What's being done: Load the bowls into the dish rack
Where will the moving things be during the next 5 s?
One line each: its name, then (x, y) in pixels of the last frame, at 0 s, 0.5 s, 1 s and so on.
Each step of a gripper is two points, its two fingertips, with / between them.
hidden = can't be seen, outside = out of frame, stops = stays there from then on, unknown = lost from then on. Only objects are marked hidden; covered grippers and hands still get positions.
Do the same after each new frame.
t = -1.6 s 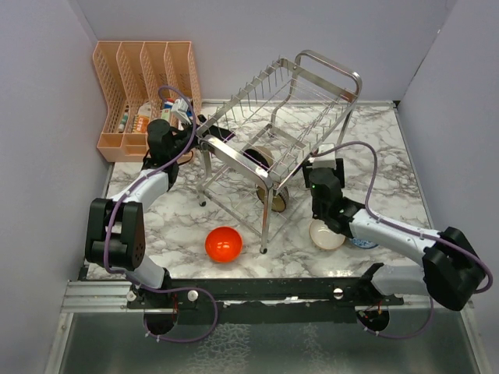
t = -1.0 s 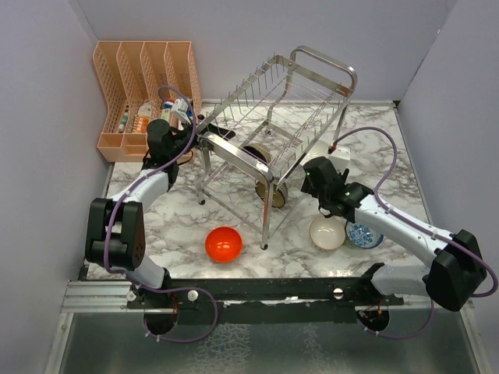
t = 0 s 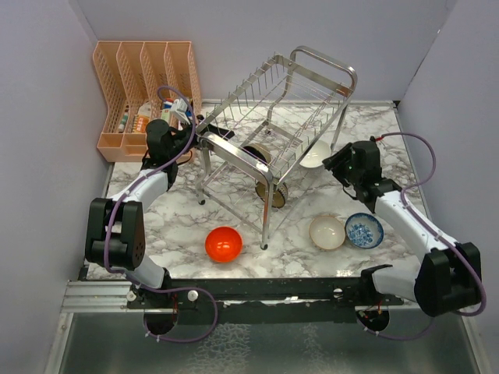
white bowl: (314, 154) (315, 155) (316, 157) (312, 155) (307, 152) (304, 150) (300, 149) (295, 158) (293, 161) (292, 162) (296, 159)
robot's right gripper: (325, 161)/(333, 169) (324, 158)/(332, 164) (328, 161)/(328, 161) (321, 150)/(321, 150) (325, 145)/(325, 145) (322, 138)/(322, 138) (320, 142)/(320, 142) (314, 149)/(314, 149) (306, 156)/(308, 155) (307, 159)/(315, 154) (305, 151)/(318, 146)

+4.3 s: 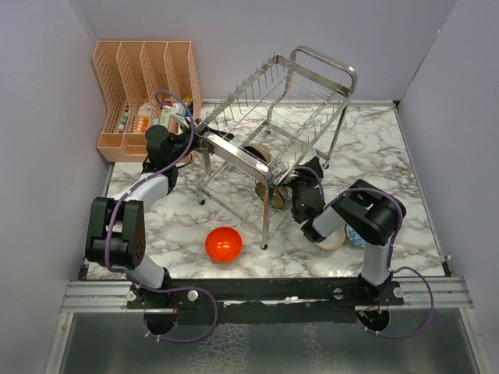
white bowl: (291, 164) (295, 159) (296, 158) (297, 157) (297, 157) (296, 156) (296, 156) (301, 154) (306, 150) (305, 145) (303, 145)
robot's right gripper: (307, 161)/(313, 156) (311, 147)/(324, 143) (294, 172)/(309, 169) (292, 188)/(305, 188) (300, 184)/(312, 191) (306, 159)/(315, 172) (307, 154)/(313, 163) (311, 159)/(312, 159) (313, 145)/(313, 145) (324, 139)/(324, 138) (326, 137)/(327, 137)

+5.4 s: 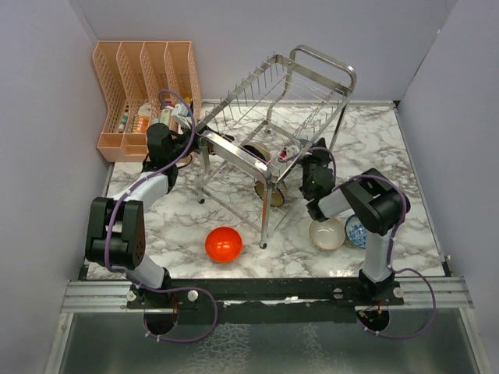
white bowl: (300, 147) (295, 151) (292, 159) (292, 162) (296, 162) stops
robot's right gripper: (320, 137)/(320, 137) (309, 144)/(309, 144) (308, 148)/(308, 148) (310, 159)/(315, 156) (312, 163)/(327, 157) (313, 161)/(332, 157) (306, 171)/(326, 167) (301, 184)/(325, 181) (306, 207)/(332, 214) (317, 231)/(338, 244) (321, 240)/(339, 254)

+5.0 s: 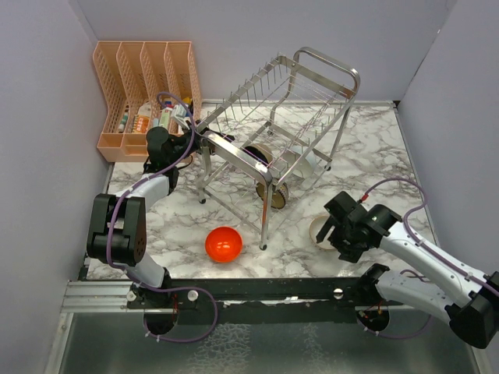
beige bowl: (327, 232) (326, 231) (323, 226) (318, 219) (316, 212) (317, 213) (318, 211) (322, 192) (320, 180) (307, 214) (304, 230)
robot's left gripper: (222, 134)/(233, 135) (222, 133)/(233, 134) (222, 133)/(233, 134) (222, 134)/(233, 135) (222, 134)/(233, 135) (222, 134)/(233, 135) (222, 134)/(233, 135) (222, 134)/(233, 135) (221, 136)/(233, 136) (216, 132)/(230, 131) (212, 135)/(227, 133)
robot's right gripper: (320, 241)/(339, 255) (326, 241)/(339, 252) (337, 239)/(337, 239) (336, 220)/(336, 220) (328, 215)/(334, 216) (325, 222)/(331, 225) (330, 223)/(330, 223) (345, 196)/(345, 196) (339, 176)/(339, 176) (321, 210)/(321, 210) (318, 235)/(318, 235)

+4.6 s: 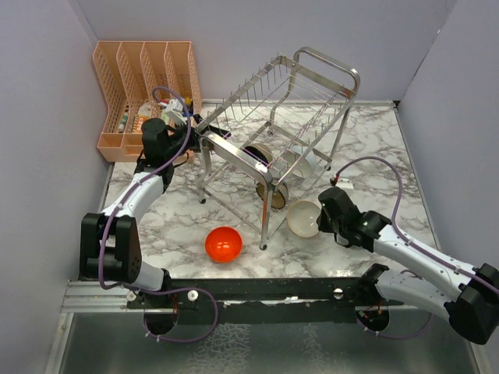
beige bowl: (305, 219) (304, 232) stops
blue patterned bowl: hidden (364, 231) (364, 231) (364, 231) (364, 231) (360, 226) (335, 198) (329, 192) stops
robot's right gripper: (320, 219)/(320, 219) (319, 237)/(319, 237) (313, 235)/(326, 238) (329, 216)/(341, 220) (344, 225)/(353, 229) (344, 215)/(344, 215) (319, 184)/(319, 184) (316, 183)/(326, 188) (324, 187)/(338, 195) (339, 207)/(345, 212) (348, 200)/(348, 200)

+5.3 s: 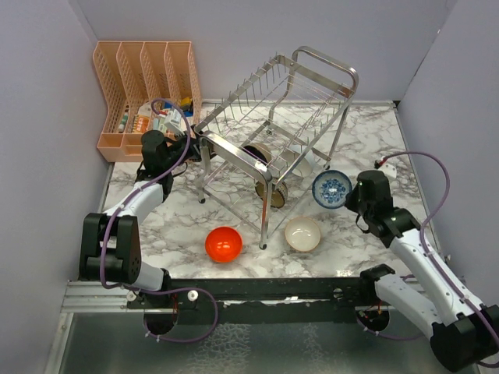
blue patterned bowl: (332, 189) (323, 178) (306, 170) (297, 168) (294, 173) (286, 178) (281, 184) (288, 176) (294, 167) stops
robot's right gripper: (350, 195)/(350, 195) (342, 178)/(342, 178) (327, 168)/(327, 168) (316, 167)/(316, 167) (311, 173)/(311, 173) (300, 173)/(300, 173) (292, 177)/(292, 177) (297, 179)/(300, 178) (300, 176)/(308, 175) (292, 187)/(309, 186) (304, 210)/(320, 212)

